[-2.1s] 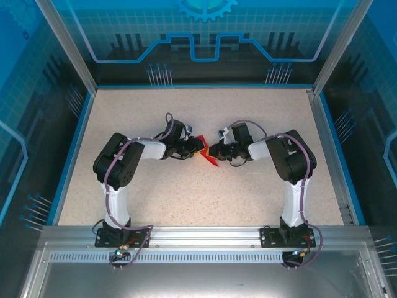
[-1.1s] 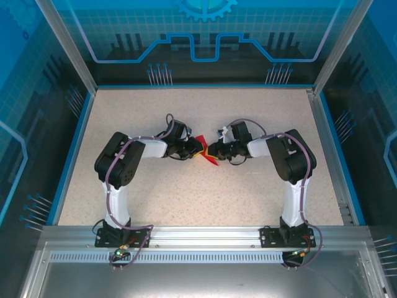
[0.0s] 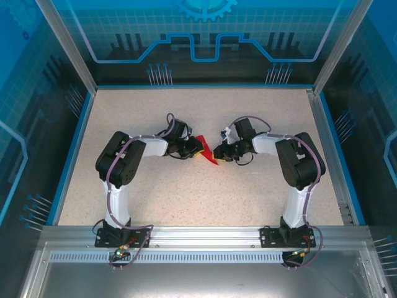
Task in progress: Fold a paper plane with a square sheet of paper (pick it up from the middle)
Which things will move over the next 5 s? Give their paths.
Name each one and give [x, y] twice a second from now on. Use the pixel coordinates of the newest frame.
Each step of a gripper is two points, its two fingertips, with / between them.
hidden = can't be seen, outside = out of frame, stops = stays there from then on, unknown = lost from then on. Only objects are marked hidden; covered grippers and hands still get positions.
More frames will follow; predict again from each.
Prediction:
robot's right gripper: [212, 158]/[214, 158] [213, 161]/[214, 161] [214, 163]/[215, 163] [215, 164]/[217, 165] [204, 153]/[206, 153] [207, 159]/[209, 160] [209, 161]/[211, 161] [211, 163]/[213, 163] [214, 166]/[216, 166] [217, 169]/[219, 169] [221, 174]/[223, 174]

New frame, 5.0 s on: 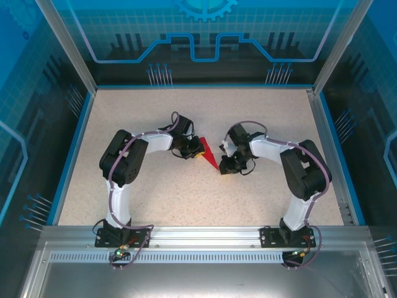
robot's left gripper: [202, 153]/[203, 153] [202, 154]/[203, 153] [202, 154]/[203, 153] [201, 154]/[203, 153] [202, 154]/[203, 153] [202, 154]/[203, 153] [200, 150]/[202, 149] [197, 146]/[199, 145] [196, 147]/[198, 146] [192, 144]/[194, 143] [188, 141]/[190, 140]
robot's right gripper: [221, 174]/[223, 174] [206, 158]/[208, 158] [207, 160]/[208, 160] [214, 169]/[215, 169] [215, 163]/[217, 163] [209, 161]/[210, 161] stops

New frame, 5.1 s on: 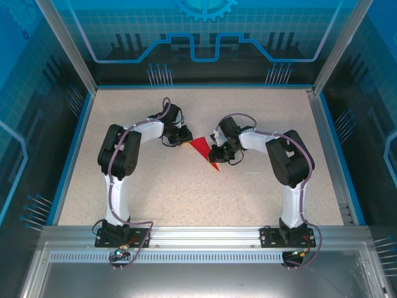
robot's left gripper: [187, 141]/[190, 140] [185, 133]/[188, 131] [205, 150]/[207, 149] [205, 153]/[206, 152] [197, 146]/[197, 145] [188, 140]/[189, 139] [183, 137]/[184, 135] [178, 140]/[187, 135] [191, 145]/[205, 140] [197, 149]/[210, 146] [196, 150]/[204, 148]
robot's right gripper: [211, 163]/[212, 163] [211, 163]/[212, 163] [211, 163]/[212, 163] [211, 163]/[212, 163] [211, 163]/[212, 163] [211, 164]/[212, 164] [209, 162]/[211, 162] [214, 142]/[225, 143] [236, 143]/[254, 146] stops

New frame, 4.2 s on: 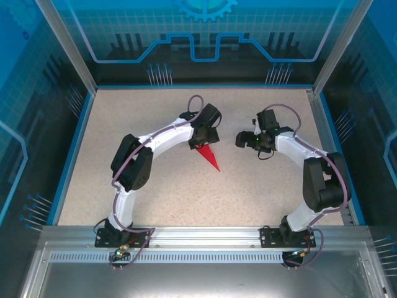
red paper plane: [204, 150] [204, 150] [205, 150] [209, 140] [215, 140] [220, 147] [217, 151] stops
robot's left gripper: [197, 144]/[212, 140] [195, 150]/[207, 148] [198, 150]/[202, 149] [201, 142]/[201, 142] [206, 137]/[206, 137] [212, 144]/[212, 144] [209, 150]/[209, 150] [209, 150]/[209, 150] [209, 150]/[209, 150] [209, 150]/[209, 150] [205, 152]/[207, 151]
robot's right gripper: [239, 143]/[257, 146] [239, 143]/[256, 147] [238, 144]/[255, 147] [237, 143]/[254, 147] [235, 141]/[251, 145] [221, 147]/[233, 148] [212, 148]/[222, 150] [212, 154]/[224, 156] [213, 156]/[222, 158] [214, 160]/[221, 161] [215, 160]/[221, 161]

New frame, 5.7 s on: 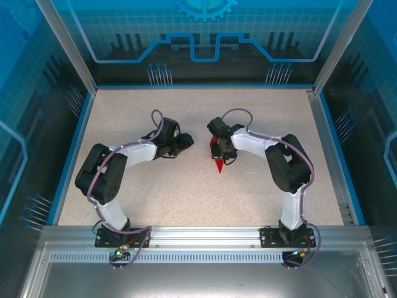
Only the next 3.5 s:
red paper plane: [218, 151] [217, 151] [213, 143] [208, 138] stops
robot's left gripper: [183, 147]/[191, 143] [174, 152]/[186, 145] [162, 152]/[179, 142] [154, 154]/[172, 144] [153, 156]/[171, 145] [139, 137]/[160, 128] [116, 147]/[138, 141] [121, 143]/[142, 139]
robot's right gripper: [219, 157]/[220, 157] [218, 157]/[221, 158] [217, 154]/[218, 154] [208, 145]/[210, 145] [204, 142]/[212, 141] [231, 110]/[252, 111] [278, 137]/[301, 144] [273, 139]/[294, 142]

